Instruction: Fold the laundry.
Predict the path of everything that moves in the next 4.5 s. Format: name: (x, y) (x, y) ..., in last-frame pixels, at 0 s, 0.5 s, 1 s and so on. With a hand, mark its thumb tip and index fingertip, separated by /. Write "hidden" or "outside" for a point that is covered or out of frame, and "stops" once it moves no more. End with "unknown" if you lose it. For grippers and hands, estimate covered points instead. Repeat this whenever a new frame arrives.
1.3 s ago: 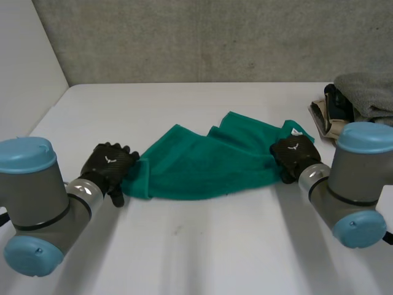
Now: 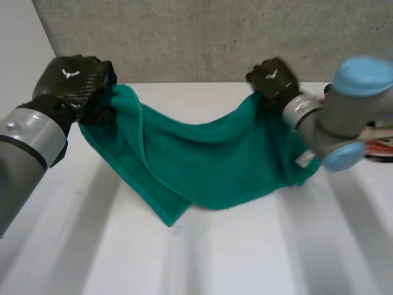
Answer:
green towel: (198, 156) (165, 147) (163, 126) (176, 100) (189, 74) (200, 89) (206, 143) (208, 147) (204, 145) (202, 152)
left gloved robot hand: (111, 116)/(112, 96) (106, 88)/(108, 69) (128, 58)/(126, 37) (111, 53)/(108, 35) (94, 48)/(90, 34) (91, 85)/(87, 74) (97, 133)/(95, 122) (97, 130)/(96, 120) (98, 130)/(96, 120) (94, 153)/(95, 143)
right gloved robot hand: (261, 104)/(251, 84) (274, 114)/(266, 57) (220, 197)/(215, 167) (247, 144)/(240, 118) (275, 91)/(266, 69) (287, 88)/(274, 71) (289, 155)/(273, 115) (299, 188)/(281, 153) (294, 178)/(281, 156) (307, 181)/(297, 165)

